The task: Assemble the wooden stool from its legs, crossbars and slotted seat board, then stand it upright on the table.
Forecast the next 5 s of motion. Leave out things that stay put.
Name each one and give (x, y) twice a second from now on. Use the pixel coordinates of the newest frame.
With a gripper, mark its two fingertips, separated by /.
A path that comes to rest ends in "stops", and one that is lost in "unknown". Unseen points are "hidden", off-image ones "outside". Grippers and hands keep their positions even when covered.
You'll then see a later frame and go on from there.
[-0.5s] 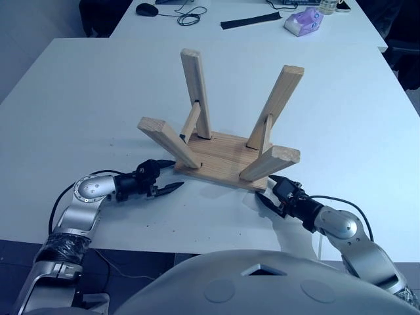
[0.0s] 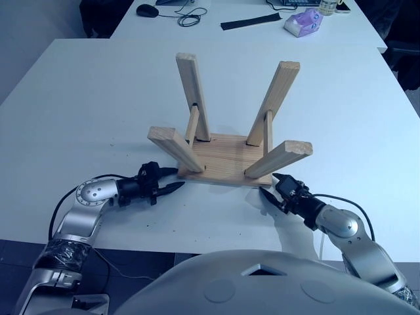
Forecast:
wooden stool: (228, 136) (234, 144) (240, 153) (242, 154) (240, 153) (239, 152) (242, 152) (244, 156) (243, 159) stops
left gripper: (178, 170)/(185, 182) (175, 175)/(183, 189) (172, 180)/(181, 195) (176, 188)/(181, 203) (171, 185)/(175, 203) (171, 176)/(175, 195) (177, 173)/(181, 191) (181, 182)/(185, 199) (182, 189)/(186, 206) (185, 190)/(189, 207) (187, 192)/(190, 206)
right gripper: (272, 173)/(259, 187) (288, 183)/(275, 199) (303, 192)/(290, 211) (309, 189)/(294, 208) (307, 185)/(295, 206) (296, 187)/(284, 207) (289, 188)/(276, 206) (289, 190)/(277, 208) (289, 193)/(278, 210) (289, 193)/(276, 210) (289, 196)/(277, 213)

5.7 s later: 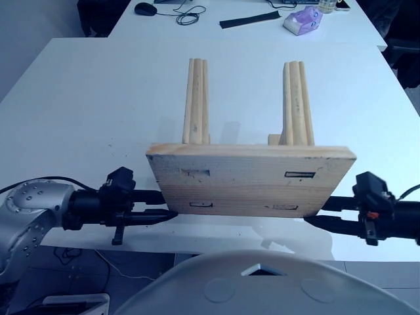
wooden stool: (249, 153) (249, 133) (258, 127) (253, 159) (249, 145) (245, 132) stops
left gripper: (176, 198)/(178, 213) (165, 187)/(165, 198) (157, 177)/(157, 185) (157, 173)/(158, 172) (142, 139)/(144, 137) (128, 106)/(129, 102) (157, 111)/(159, 107) (164, 107)/(173, 108) (160, 106)/(178, 106) (156, 104)/(180, 104) (158, 105)/(182, 104)
right gripper: (307, 202)/(303, 218) (332, 183)/(331, 197) (364, 175)/(367, 184) (350, 181)/(354, 174) (346, 158)/(346, 152) (342, 135)/(339, 129) (320, 124)/(319, 119) (300, 113)/(291, 114) (306, 110)/(288, 110) (310, 106)/(287, 106) (313, 100)/(289, 100)

